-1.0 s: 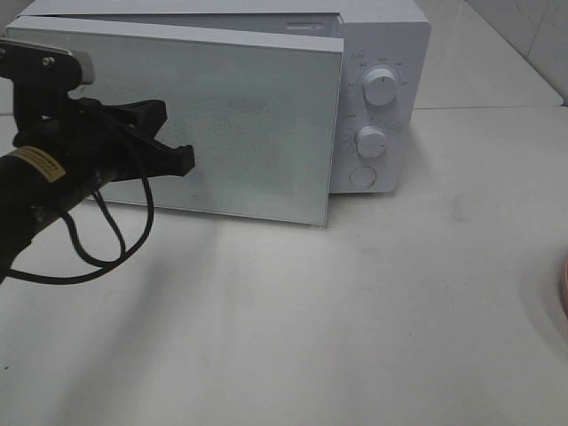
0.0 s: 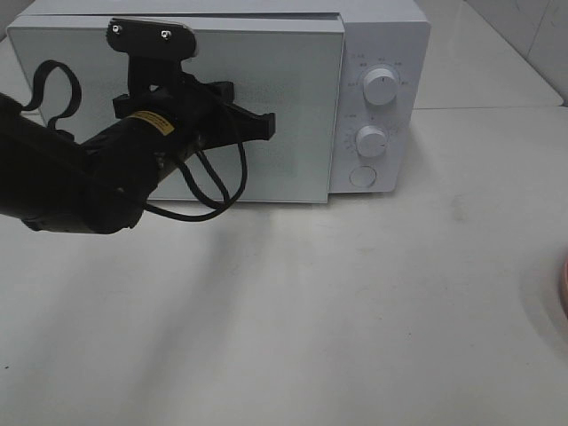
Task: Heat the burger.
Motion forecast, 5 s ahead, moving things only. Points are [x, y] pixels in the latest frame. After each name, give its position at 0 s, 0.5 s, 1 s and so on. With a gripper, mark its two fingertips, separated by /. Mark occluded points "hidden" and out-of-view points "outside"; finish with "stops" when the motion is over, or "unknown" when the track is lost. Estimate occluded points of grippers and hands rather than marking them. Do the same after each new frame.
black robot gripper: [272, 125]/[232, 91] [294, 125]/[253, 93] [290, 171]/[251, 139] [267, 247]/[240, 211] [223, 317]/[216, 274] [79, 270]/[71, 209] outside outside outside outside outside

